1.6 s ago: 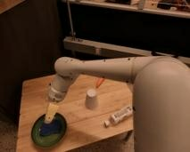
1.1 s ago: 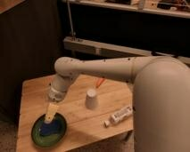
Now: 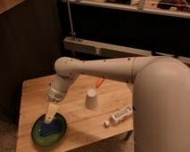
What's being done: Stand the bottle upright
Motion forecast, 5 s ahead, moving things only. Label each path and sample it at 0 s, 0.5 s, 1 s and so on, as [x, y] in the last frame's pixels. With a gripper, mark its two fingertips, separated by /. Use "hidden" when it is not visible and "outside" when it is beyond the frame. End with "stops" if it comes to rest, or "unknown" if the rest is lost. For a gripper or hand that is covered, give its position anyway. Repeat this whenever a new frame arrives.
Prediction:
robot's right gripper: [46, 122]/[45, 103] [46, 122]/[45, 103] [46, 122]/[45, 103] [59, 120]/[56, 99] [78, 121]/[74, 98] [78, 121]/[75, 98] [98, 117]/[88, 95] [111, 118]/[99, 96] [110, 118]/[98, 96] [113, 127]/[101, 106] [115, 140]/[104, 117]

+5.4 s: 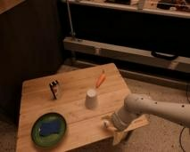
white plastic bottle: [120, 116] [120, 116] [120, 116] [120, 116] [120, 116] [119, 116] [117, 113] [111, 108] [104, 105] [97, 106] [93, 111]
robot's right gripper: [113, 141]/[101, 119] [111, 139]/[101, 118] [109, 137]/[98, 117] [108, 134]/[98, 115] [106, 129]/[100, 117] [105, 127]/[100, 117] [103, 124]/[98, 115] [96, 115]/[91, 105] [91, 108]/[87, 98] [91, 105]/[87, 95] [94, 104]/[90, 94]

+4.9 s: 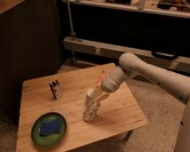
white plastic bottle: [92, 110] [99, 115] [100, 121] [100, 122] [100, 122] [100, 122] [100, 122] [100, 121] [99, 120] [96, 116] [95, 111]
robot's right gripper: [93, 104]/[89, 94] [94, 105]/[89, 95] [104, 114]/[92, 96] [117, 122]/[104, 104] [120, 125]/[109, 106] [120, 125]/[112, 106] [118, 126]/[111, 107] [114, 122]/[110, 110] [111, 116]/[111, 115] [108, 108]/[107, 107] [106, 100]/[105, 99]

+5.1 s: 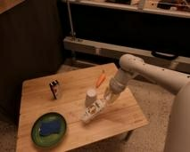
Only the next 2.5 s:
white plastic bottle: [95, 110] [98, 109] [103, 111] [106, 112] [108, 112] [110, 111]
robot's right gripper: [105, 99]/[105, 98] [106, 96]/[105, 95] [111, 98]/[110, 97] [113, 99]/[112, 98] stops

